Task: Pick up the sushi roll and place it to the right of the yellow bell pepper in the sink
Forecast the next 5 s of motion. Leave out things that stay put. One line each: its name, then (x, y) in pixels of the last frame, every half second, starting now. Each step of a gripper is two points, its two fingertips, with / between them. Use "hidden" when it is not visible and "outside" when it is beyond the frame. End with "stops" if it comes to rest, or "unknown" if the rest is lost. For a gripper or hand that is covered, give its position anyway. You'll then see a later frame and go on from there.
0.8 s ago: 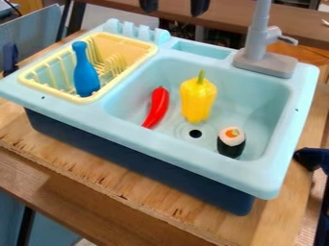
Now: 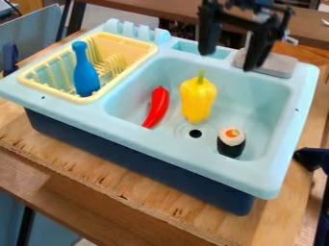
sushi roll: (231, 142) (231, 142) (231, 142) (231, 142) (232, 140) (232, 138) (234, 127) (240, 110) (225, 114) (235, 116) (248, 118)
black robot gripper: (206, 54)/(248, 70) (206, 90)/(245, 111) (213, 111)/(249, 131) (210, 126)/(245, 145) (212, 131)/(239, 147) (216, 133)/(234, 146) (220, 124)/(237, 137) (225, 107)/(242, 118) (211, 110)/(227, 122) (220, 113)/(236, 125) (229, 112)/(254, 125)

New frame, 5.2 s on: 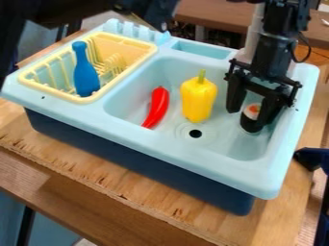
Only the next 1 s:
black robot gripper: (232, 112)/(261, 125) (227, 79)/(267, 98) (223, 61)/(267, 82)

